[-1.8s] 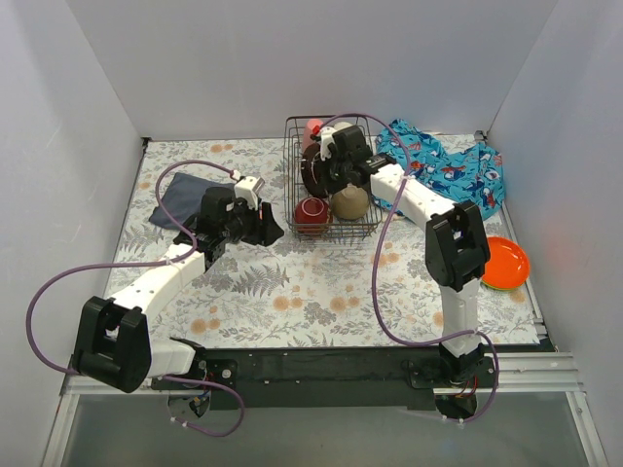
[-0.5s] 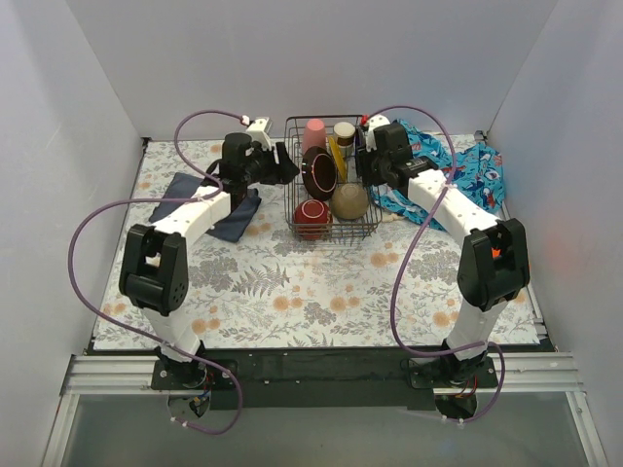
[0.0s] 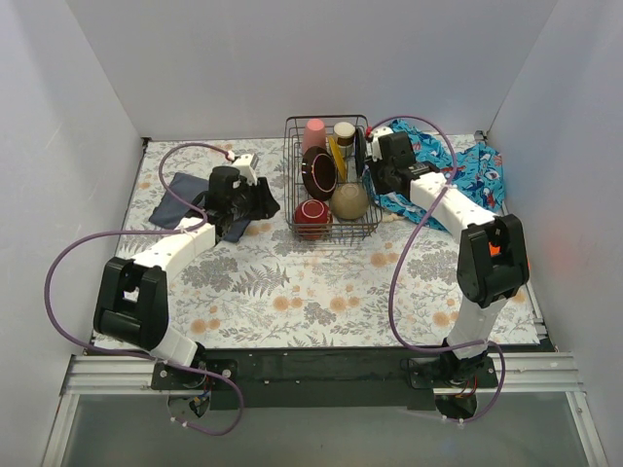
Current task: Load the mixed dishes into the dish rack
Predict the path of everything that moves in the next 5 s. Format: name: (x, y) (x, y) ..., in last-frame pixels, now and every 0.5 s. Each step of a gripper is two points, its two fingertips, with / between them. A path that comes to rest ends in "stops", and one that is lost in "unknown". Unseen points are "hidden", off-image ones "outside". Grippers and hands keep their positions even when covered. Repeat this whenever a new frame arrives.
dark brown plate: (319, 172) (320, 176) (323, 182) (325, 186) (328, 183) (332, 172) stops
robot's left gripper: (268, 206)/(279, 206) (266, 215)/(277, 215) (282, 197)/(283, 197) (297, 181)/(306, 182) (315, 181)/(318, 181) (328, 169)/(330, 169) (336, 175)/(349, 171) (307, 175)/(327, 173) (277, 192)/(300, 196) (265, 194)/(290, 199) (253, 186)/(279, 194)
robot's right gripper: (378, 186)/(383, 184) (379, 192)/(379, 192) (375, 210)/(394, 202) (371, 203)/(392, 194) (376, 215)/(397, 205) (379, 218)/(400, 209) (381, 217)/(402, 209) (394, 217)/(416, 208) (454, 248)/(481, 241) (460, 274)/(485, 266) (484, 270)/(484, 270)

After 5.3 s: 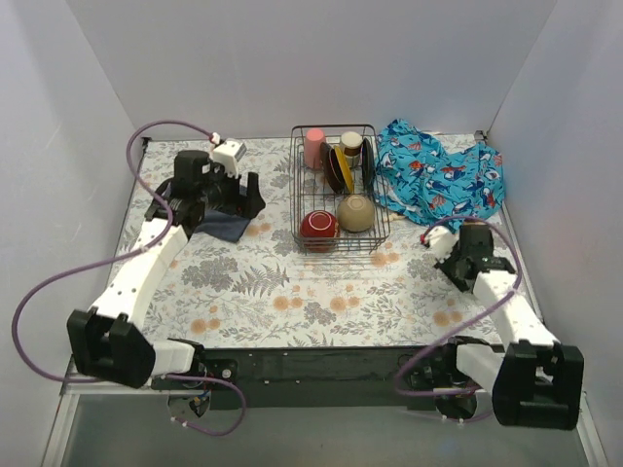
orange plate: hidden (400, 270) (366, 289) (331, 307) (328, 306) (326, 304) (323, 303) (320, 300) (325, 294) (322, 237) (305, 172)
robot's left gripper: (239, 195)/(266, 204) (238, 226)/(262, 233) (245, 246)/(266, 251) (279, 275)/(293, 281) (296, 290)/(305, 293) (306, 296)/(308, 296) (304, 281)/(305, 282) (307, 273)/(308, 275) (313, 267)/(314, 269) (251, 158)/(257, 159) (273, 211)/(275, 211)
robot's right gripper: (460, 279)/(460, 279) (396, 293)/(396, 293) (355, 328)/(347, 320) (366, 318)/(357, 295) (386, 259)/(405, 244) (384, 259)/(404, 246) (358, 279)/(369, 263) (343, 287)/(350, 271) (335, 281)/(335, 281) (337, 226)/(337, 226) (319, 160)/(319, 160)

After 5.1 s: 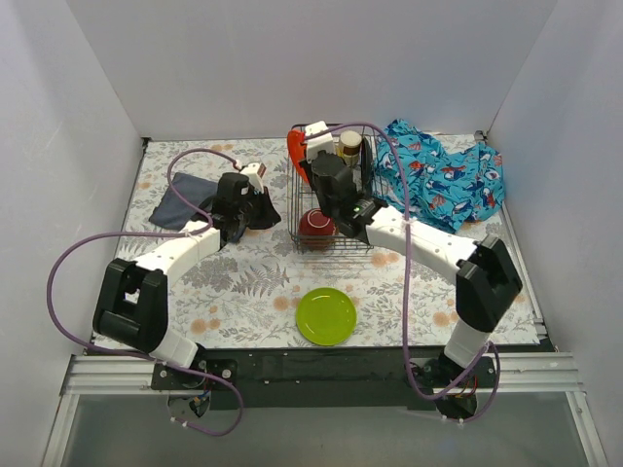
orange plate: (301, 157) hidden (310, 151) (315, 152) (313, 161) hidden hidden (310, 168) stops
lime green plate: (326, 316) (326, 316) (326, 316) (326, 316) (326, 316) (326, 316) (326, 316) (326, 316) (326, 318) (328, 314) (329, 302)
robot's left gripper: (278, 217)/(280, 217) (288, 226)/(289, 226) (288, 225)/(290, 225) (286, 230)/(287, 230) (286, 230)/(287, 230) (280, 230)/(289, 230) (287, 257)/(297, 260) (294, 284)/(302, 289) (304, 303)/(311, 307) (310, 298)/(311, 299) (317, 276)/(318, 277)
robot's right gripper: (320, 157)/(320, 157) (320, 148)/(320, 148) (318, 150)/(318, 150) (326, 154)/(326, 154) (320, 160)/(324, 160) (319, 156)/(326, 155) (367, 163)/(380, 161) (369, 224)/(392, 215) (369, 243)/(395, 231) (355, 276)/(369, 260) (341, 295)/(347, 278)

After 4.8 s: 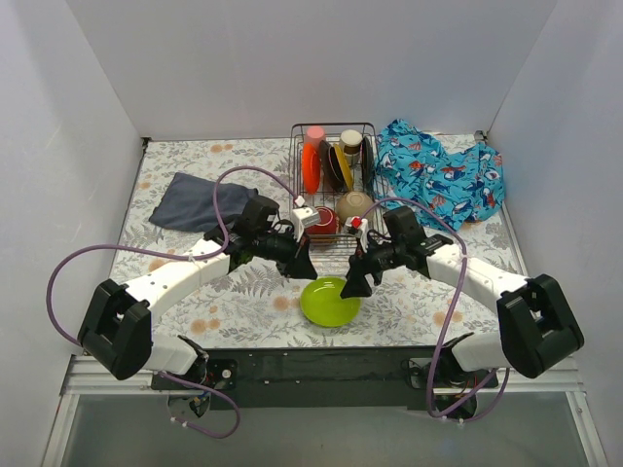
lime green plate: (330, 302) (327, 302) (326, 308) (326, 317) (326, 319) (327, 311) (325, 310) (327, 266) (329, 206) (329, 163) (303, 144)
robot's left gripper: (317, 276)/(318, 277) (298, 283)/(309, 289) (300, 285)/(311, 290) (308, 295)/(309, 295) (309, 294)/(310, 295) (313, 283)/(314, 284) (312, 281)/(313, 282) (277, 190)/(279, 190) (278, 209)/(280, 209) (304, 239)/(305, 239) (252, 227)/(254, 227)
robot's right gripper: (340, 294)/(345, 277) (339, 290)/(345, 272) (344, 293)/(352, 275) (345, 294)/(353, 277) (344, 298)/(351, 280) (339, 301)/(345, 286) (336, 291)/(336, 291) (343, 262)/(343, 262) (348, 193)/(348, 193) (356, 156)/(356, 156) (315, 149)/(315, 149)

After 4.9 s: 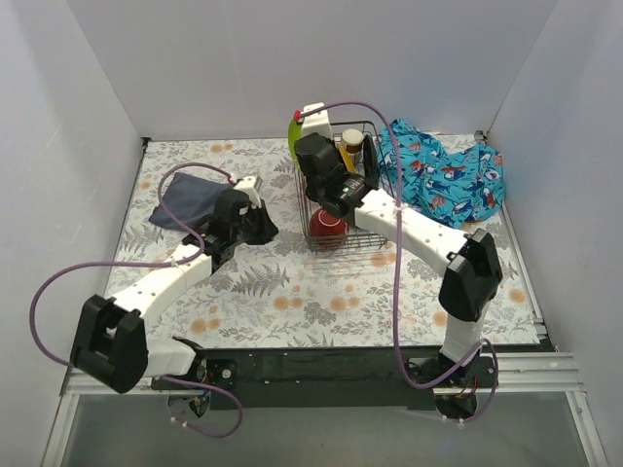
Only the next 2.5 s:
lime green plate: (301, 142) (307, 149) (311, 152) hidden hidden (310, 168)
robot's left gripper: (276, 229)/(278, 229) (236, 242)/(238, 241) (240, 251)/(242, 251) (241, 255)/(243, 254) (245, 255)/(247, 254) (264, 220)/(266, 220)
robot's right gripper: (324, 147)/(324, 147) (313, 148)/(313, 148) (323, 147)/(323, 147) (322, 158)/(322, 158) (315, 157)/(323, 156) (345, 133)/(352, 133)

